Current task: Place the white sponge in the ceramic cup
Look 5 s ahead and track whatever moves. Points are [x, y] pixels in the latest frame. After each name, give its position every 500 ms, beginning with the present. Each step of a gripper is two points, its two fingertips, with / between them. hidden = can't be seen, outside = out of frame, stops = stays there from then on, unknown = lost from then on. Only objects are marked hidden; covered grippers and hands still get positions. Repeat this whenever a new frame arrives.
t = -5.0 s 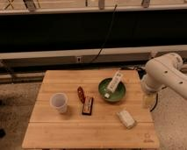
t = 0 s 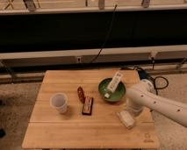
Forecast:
robot's right gripper: [137, 125]/[123, 108] [138, 125]/[123, 109] [138, 125]/[123, 109] [138, 124]/[123, 109] [139, 124]/[123, 109] [139, 123]/[123, 109] [139, 123]/[123, 109] [138, 122]/[123, 108] [139, 122]/[123, 108] stops

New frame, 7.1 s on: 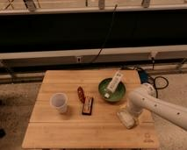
white sponge: [127, 119] [127, 120] [126, 120] [125, 120] [121, 120] [113, 118] [103, 116] [88, 112] [77, 105] [68, 101] [59, 101]
robot's right gripper: [138, 124]/[120, 110] [133, 124]/[121, 114] [127, 120]/[125, 118] [125, 119]/[124, 118] [121, 119]/[120, 118] [115, 117]/[114, 116] [103, 115]/[102, 114] [88, 112]/[86, 112] [76, 102]/[75, 102] [66, 101]/[65, 101] [59, 101]/[57, 101]

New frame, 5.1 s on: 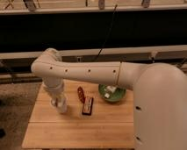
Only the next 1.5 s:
white sponge: [58, 101] [57, 99] [57, 97] [57, 95]
translucent plastic cup: [59, 103] [59, 101] [58, 100] [58, 99]
robot's right gripper: [58, 101]/[56, 101] [64, 98]/[51, 95] [67, 97]/[45, 94] [64, 96]/[50, 93]

